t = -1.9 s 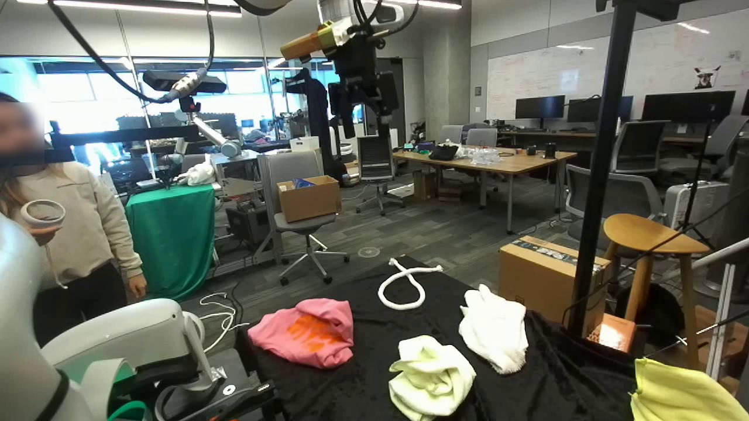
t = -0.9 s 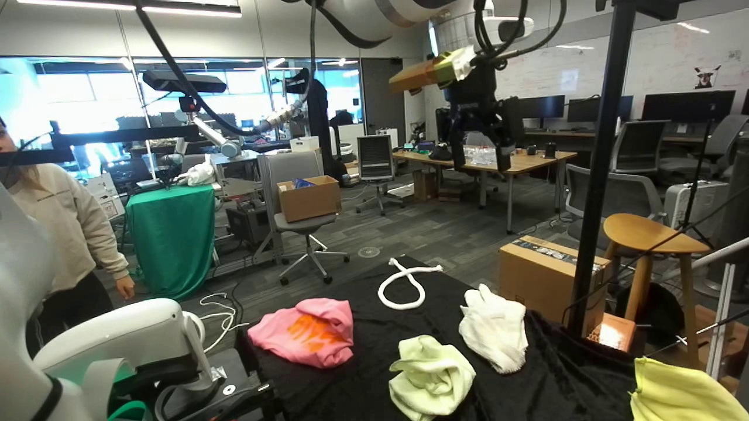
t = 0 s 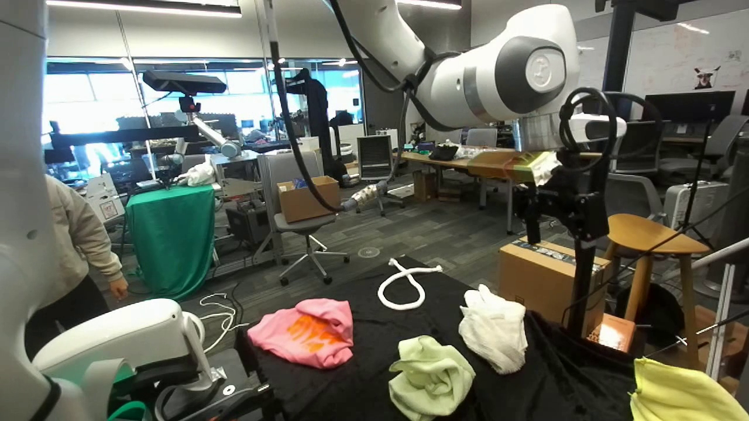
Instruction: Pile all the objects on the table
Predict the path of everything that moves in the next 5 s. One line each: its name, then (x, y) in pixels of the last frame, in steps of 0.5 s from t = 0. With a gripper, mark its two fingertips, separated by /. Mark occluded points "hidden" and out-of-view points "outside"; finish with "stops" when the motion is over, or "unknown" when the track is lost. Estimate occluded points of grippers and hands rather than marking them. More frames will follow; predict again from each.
gripper: (584, 259)/(537, 243) (619, 312)/(570, 285) (658, 327)/(608, 295) (675, 357)/(626, 322) (675, 370)/(629, 335) (677, 360)/(633, 327) (672, 352)/(628, 321) (660, 349)/(617, 319) (653, 342)/(612, 313) (644, 375)/(605, 340) outside/(600, 378)

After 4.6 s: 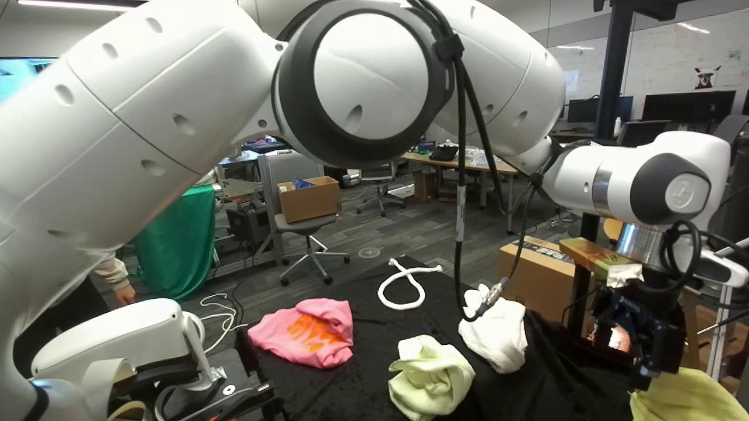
gripper: (640, 389)/(603, 352) outside/(599, 377) (609, 387)/(570, 342) (587, 389)/(548, 346) (607, 400)/(565, 356) (629, 411)/(587, 366) outside/(597, 388) outside/(606, 390) outside/(617, 396) outside/(625, 395) outside/(635, 395)

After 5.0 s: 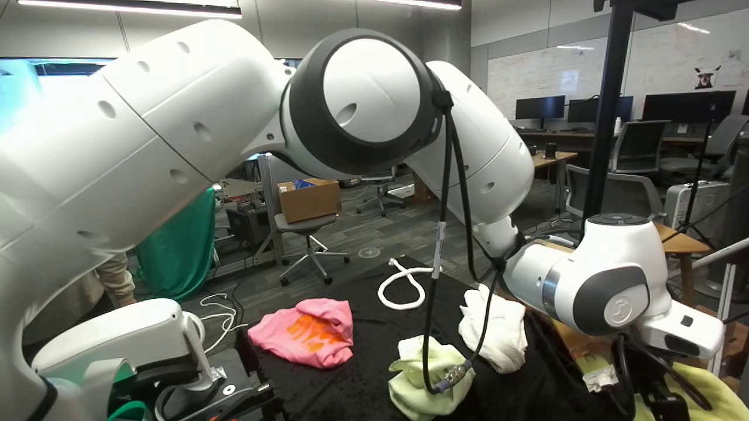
yellow cloth: (686, 396) (686, 396) (687, 397) (689, 398) (692, 399) (690, 400) (693, 371) (700, 294) (668, 224) (602, 192) (554, 227)
gripper: outside/(635, 395) outside/(640, 399) outside/(636, 400) outside/(644, 417) outside outside (707, 336)/(703, 334) (736, 209)/(731, 209) (699, 85)/(693, 87) (615, 65)/(610, 66) (548, 103)/(544, 104)

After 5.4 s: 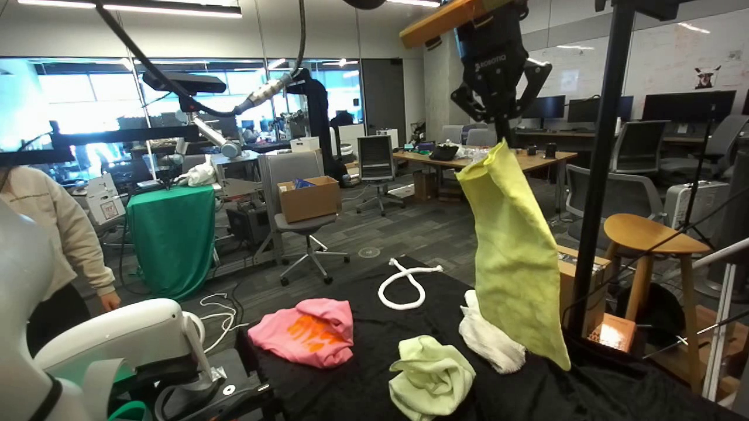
yellow cloth: (515, 255) (479, 268) (467, 272) (465, 323) (463, 374) stops
gripper: (514, 146)/(510, 146) (469, 166)/(466, 167) (459, 179)/(456, 180) (455, 204)/(452, 204) (455, 216)/(439, 217) (475, 211)/(431, 213) (511, 233)/(458, 229) (501, 298)/(455, 278) (497, 368)/(458, 331) outside/(482, 381) outside/(514, 420)

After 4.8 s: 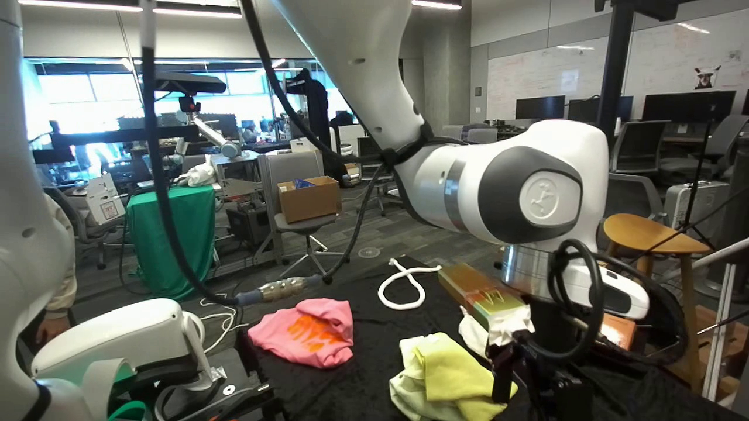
red plush radish with green leaves: hidden hidden hidden hidden hidden hidden hidden hidden (497, 334) (465, 288) (450, 281)
gripper: outside/(502, 405) outside outside outside outside outside outside outside (519, 328)/(512, 324) (477, 276)/(471, 274) (466, 269)/(461, 267)

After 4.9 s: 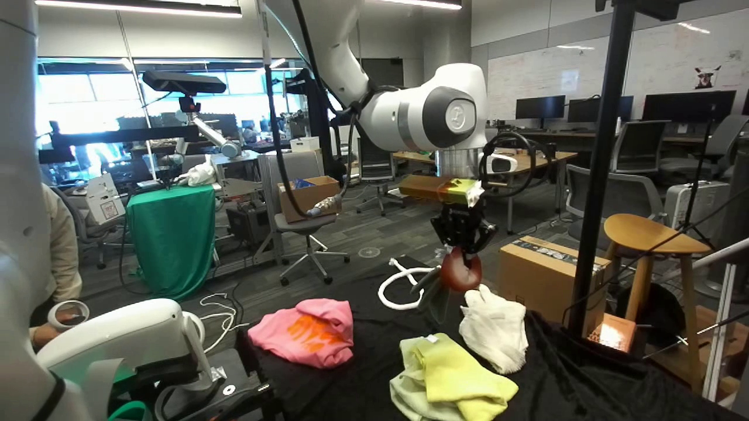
red plush radish with green leaves: (452, 280) (446, 286) (435, 313) (421, 331) stops
gripper: (467, 269)/(462, 268) (460, 275)/(455, 273) (449, 307)/(444, 305) (437, 334)/(432, 331) (443, 341)/(428, 333) (464, 320)/(430, 306) (479, 299)/(443, 288) (479, 280)/(445, 272) (478, 284)/(445, 278) (481, 306)/(449, 299) (477, 320)/(446, 311)

